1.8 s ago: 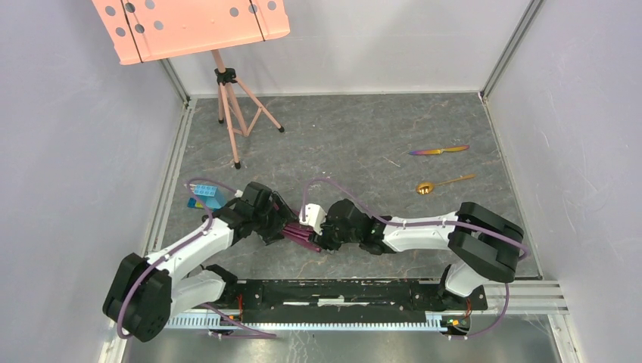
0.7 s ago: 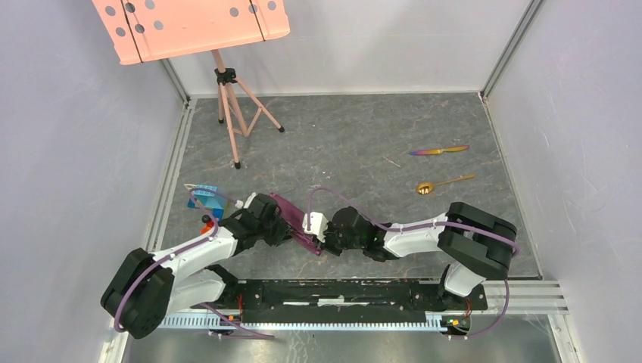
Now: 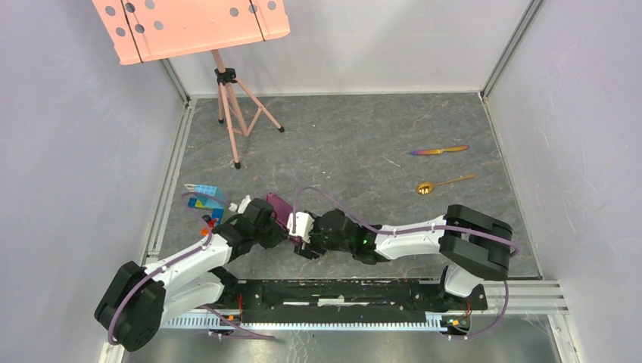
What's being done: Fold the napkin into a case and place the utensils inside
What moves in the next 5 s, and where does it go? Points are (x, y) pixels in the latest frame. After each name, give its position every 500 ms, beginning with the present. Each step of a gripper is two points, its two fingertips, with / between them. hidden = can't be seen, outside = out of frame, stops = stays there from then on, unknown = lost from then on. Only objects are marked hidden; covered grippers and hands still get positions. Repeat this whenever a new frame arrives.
purple cloth napkin: (291, 222) (289, 222) (289, 223) (291, 220) (290, 224) (284, 236) (301, 227) (313, 218) (315, 215) stops
robot's left gripper: (287, 234)/(288, 233) (270, 230)/(284, 220) (237, 223)/(256, 209) (234, 224)/(253, 209) (229, 220)/(248, 205) (229, 215)/(247, 199) (243, 212)/(263, 200) (287, 200)/(304, 194) (294, 192)/(303, 187) stops
robot's right gripper: (296, 249)/(301, 228) (297, 243)/(305, 223) (288, 237)/(301, 219) (289, 233)/(297, 223) (290, 228)/(290, 228) (285, 236)/(285, 236) (301, 222)/(301, 222) (330, 196)/(338, 195) (330, 228)/(332, 226) (341, 222)/(344, 220) (341, 225)/(346, 220)

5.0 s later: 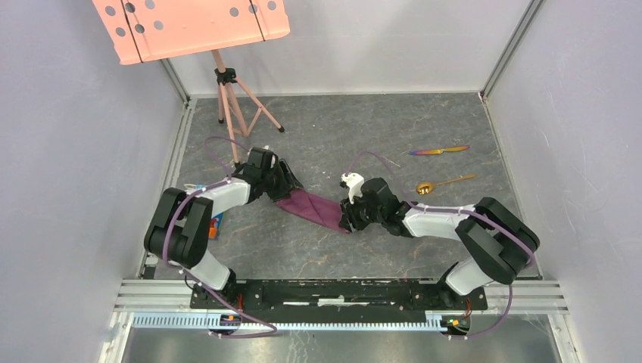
purple cloth napkin: (314, 210) (300, 208) (296, 207) (296, 205) (299, 204) (306, 209) (305, 208) (297, 202) (289, 197) (288, 196) (293, 191)
robot's left gripper: (289, 194)/(301, 187) (278, 222)/(293, 214) (283, 213)/(302, 209) (282, 224)/(293, 222) (292, 234)/(302, 230) (321, 214)/(339, 212) (304, 209)/(321, 204) (302, 200)/(314, 187) (281, 198)/(293, 180) (276, 222)/(297, 209) (301, 229)/(316, 219)
robot's right gripper: (341, 223)/(346, 218) (315, 190)/(322, 182) (323, 164)/(334, 158) (347, 212)/(357, 207) (327, 228)/(333, 224) (361, 204)/(371, 201) (365, 213)/(376, 209) (365, 213)/(376, 210) (366, 215)/(376, 211) (364, 214)/(374, 210) (363, 210)/(373, 206)

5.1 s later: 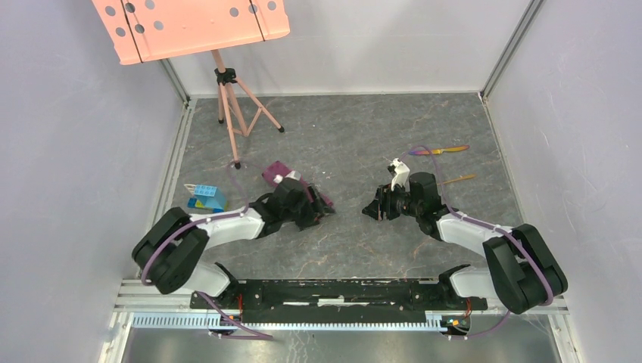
gold spoon: (443, 183) (443, 183) (443, 183) (443, 183) (443, 183) (443, 183) (443, 183) (443, 183) (443, 183) (431, 179) (386, 173)
robot's left gripper: (320, 221)/(335, 212) (299, 194)/(312, 181) (277, 186)/(288, 171) (273, 179)/(285, 164) (270, 184)/(284, 170) (267, 179)/(283, 164) (286, 171)/(300, 162) (300, 191)/(313, 186) (296, 195)/(309, 192) (290, 197)/(305, 192) (291, 196)/(305, 187)
robot's right gripper: (363, 210)/(373, 206) (351, 206)/(357, 205) (316, 205)/(317, 204) (321, 216)/(322, 216) (318, 203)/(319, 203) (318, 207)/(321, 205) (366, 161)/(387, 150) (433, 174)/(456, 186) (432, 176)/(443, 190) (434, 180)/(434, 180) (376, 164)/(376, 164)

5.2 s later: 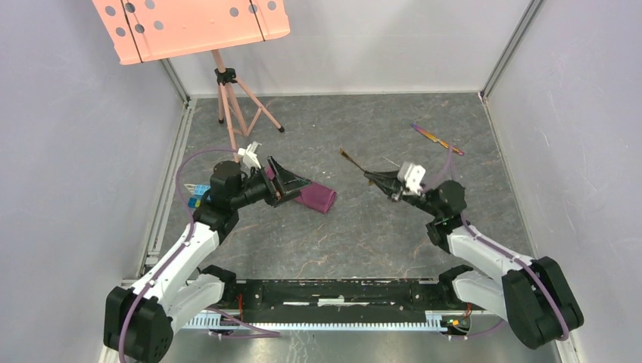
gold spoon: (365, 171) (346, 201) (338, 218) (336, 225) (335, 227) (320, 218) (297, 202) (279, 186) (272, 181) stops
robot's left gripper: (301, 191)/(311, 182) (324, 190)/(324, 187) (342, 219)/(341, 218) (337, 222)/(339, 220) (341, 226)/(342, 225) (341, 221)/(341, 221) (294, 189)/(294, 189) (266, 178)/(266, 178) (260, 176)/(260, 176) (264, 174)/(264, 174) (273, 177)/(273, 177)
robot's right gripper: (365, 171)/(365, 171) (352, 197)/(352, 197) (340, 213)/(340, 213) (340, 216)/(340, 216) (339, 217)/(339, 217) (341, 220)/(339, 202) (346, 192)/(366, 169) (330, 199)/(343, 190) (324, 205)/(333, 200) (327, 208)/(330, 207) (327, 209)/(329, 208)

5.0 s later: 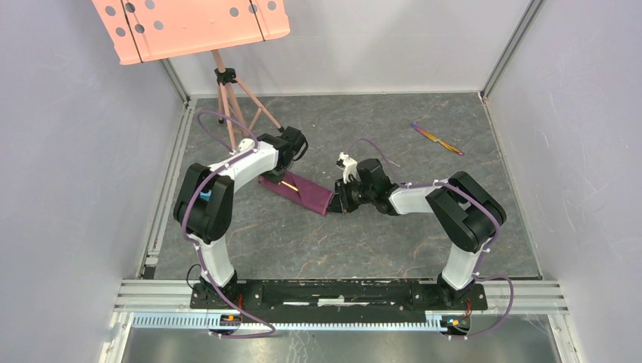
robot's left gripper: (273, 177)/(273, 177) (285, 182)/(285, 182) (291, 182)/(291, 182) (295, 183)/(296, 182) (288, 185)/(294, 175) (286, 184)/(290, 177) (289, 178)/(291, 175) (288, 181)/(291, 177) (289, 179)/(289, 179) (292, 181)/(292, 181) (288, 185)/(298, 174)

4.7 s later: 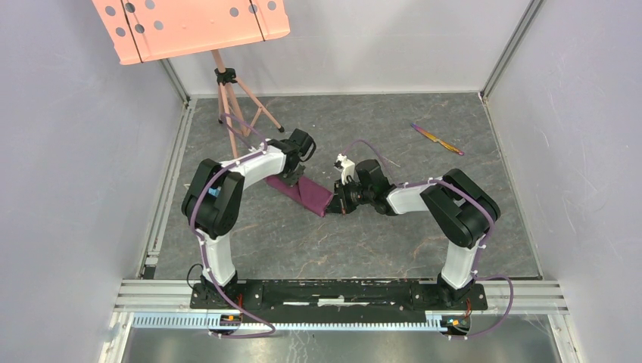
iridescent knife: (437, 139) (437, 139) hidden (437, 139) (429, 147) (415, 160) (398, 174) (370, 200) (355, 214) stops
robot's left gripper: (293, 182)/(294, 180) (286, 181)/(301, 167) (312, 193)/(326, 184) (315, 212)/(320, 211) (316, 213)/(320, 211) (317, 212)/(321, 208) (316, 211)/(322, 205) (315, 218)/(328, 206) (337, 223)/(354, 209) (350, 225)/(363, 214) (349, 223)/(358, 217)
robot's right gripper: (326, 210)/(326, 210) (329, 204)/(336, 200) (386, 158)/(411, 151) (437, 128)/(460, 128) (433, 137)/(450, 138) (435, 153)/(439, 153) (394, 182)/(396, 182) (359, 216)/(362, 215) (386, 195)/(406, 193) (401, 207)/(422, 205) (403, 206)/(423, 203)

